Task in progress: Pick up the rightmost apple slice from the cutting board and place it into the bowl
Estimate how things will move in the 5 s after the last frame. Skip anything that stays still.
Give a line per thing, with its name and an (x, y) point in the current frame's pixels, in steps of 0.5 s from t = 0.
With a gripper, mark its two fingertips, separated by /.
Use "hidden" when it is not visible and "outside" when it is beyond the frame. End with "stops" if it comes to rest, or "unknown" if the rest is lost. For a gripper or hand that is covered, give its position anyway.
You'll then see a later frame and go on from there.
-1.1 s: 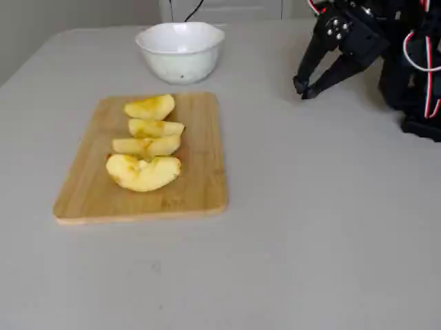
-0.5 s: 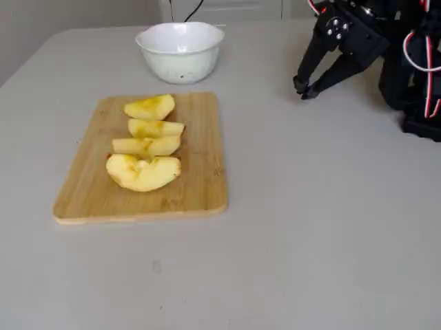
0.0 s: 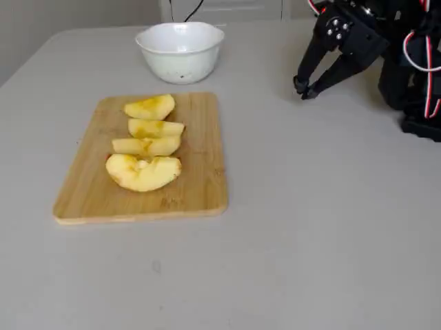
yellow apple slice: (151, 108) (151, 108) (151, 108) (151, 108) (151, 108) (151, 108) (151, 108) (154, 107) (157, 106) (150, 98) (154, 34)
black robot gripper: (304, 98)/(300, 92) (304, 98)/(296, 91) (297, 92)/(291, 84) (237, 80)/(249, 71) (152, 82)/(186, 69) (142, 113)/(175, 93) (145, 117)/(173, 95) (149, 118)/(170, 96) (153, 117)/(167, 99) (146, 104)/(163, 92) (147, 36)/(168, 34)

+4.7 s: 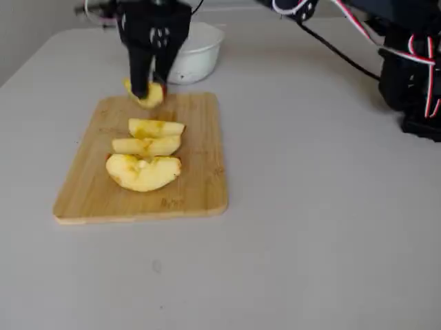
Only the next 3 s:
yellow apple slice: (146, 92) (158, 5) (187, 52) hidden hidden hidden hidden
black robot gripper: (141, 97)/(159, 87) (150, 6)/(172, 8) outside outside outside (308, 97)/(305, 93) (308, 97)/(304, 93)

